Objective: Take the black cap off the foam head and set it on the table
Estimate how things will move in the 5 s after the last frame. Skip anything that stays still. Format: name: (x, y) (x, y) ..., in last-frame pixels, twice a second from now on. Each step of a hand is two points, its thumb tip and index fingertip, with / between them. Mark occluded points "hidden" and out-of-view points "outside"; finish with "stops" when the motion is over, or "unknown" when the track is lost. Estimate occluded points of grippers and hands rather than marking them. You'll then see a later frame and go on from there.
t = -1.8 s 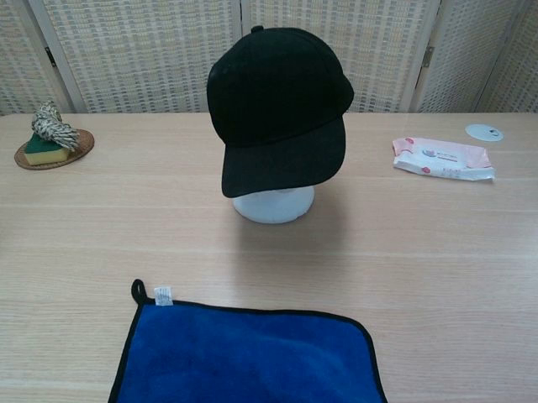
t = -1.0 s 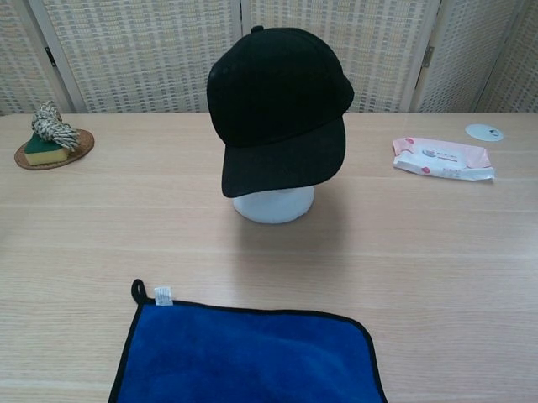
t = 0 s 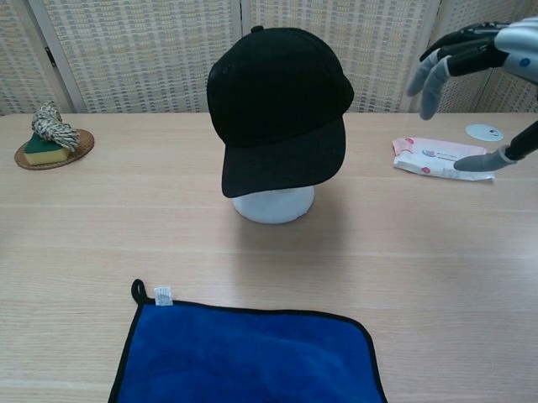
black cap: (280, 111) (280, 111) (280, 111) (280, 111) (277, 108) (275, 104) (279, 99) (280, 84) (276, 68) (276, 50) (301, 22)
right robot hand: (456, 165)/(425, 118) (401, 177)/(370, 132) (352, 186)/(320, 145) (325, 190)/(293, 152) (304, 181)/(302, 162) (299, 170)/(333, 167) (303, 160)/(344, 157) (297, 131)/(344, 129) (289, 98)/(343, 99) (290, 55)/(345, 57) (314, 0)/(365, 0)

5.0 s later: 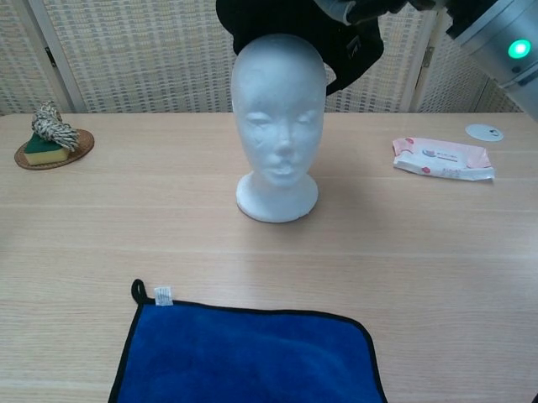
black cap: (301, 22) (348, 2) (391, 56) (410, 106) (410, 142) (423, 153) (419, 135) (401, 124) (407, 144) (416, 152) (422, 160)
right robot hand: (314, 0)/(365, 0) (370, 0)/(425, 0) (409, 49)/(470, 45) (432, 101)/(497, 95) (436, 153)/(502, 147) (444, 172)/(506, 167) (433, 142)/(490, 136) (415, 131)/(472, 126) (429, 165)/(474, 157) (456, 182)/(461, 155) (484, 188)/(435, 118)

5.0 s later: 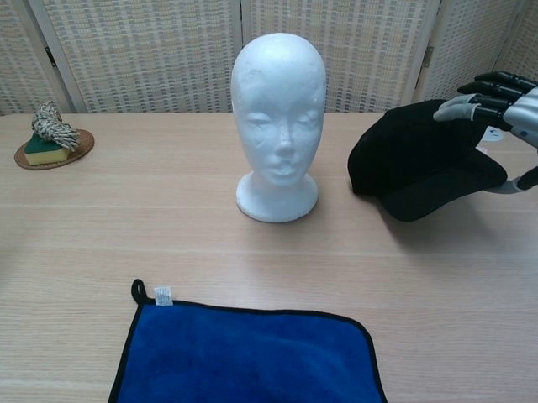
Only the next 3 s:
black cap: (422, 160) (429, 172) (408, 172) (398, 175) (404, 181) stops
right robot hand: (484, 188)/(435, 118) (504, 207)/(454, 126) (480, 206)/(437, 126) (483, 198)/(446, 113) (525, 170)/(501, 74) outside outside

